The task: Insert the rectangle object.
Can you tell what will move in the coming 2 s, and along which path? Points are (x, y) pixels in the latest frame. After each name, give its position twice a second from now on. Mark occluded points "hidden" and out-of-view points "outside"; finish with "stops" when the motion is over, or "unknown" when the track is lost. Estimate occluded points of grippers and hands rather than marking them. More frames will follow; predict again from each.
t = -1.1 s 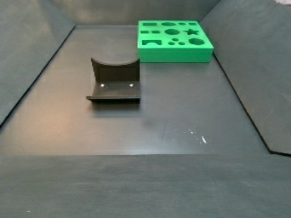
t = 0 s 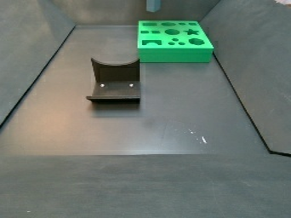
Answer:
blue rectangular peg: (154, 3) (154, 6) (154, 10) stops

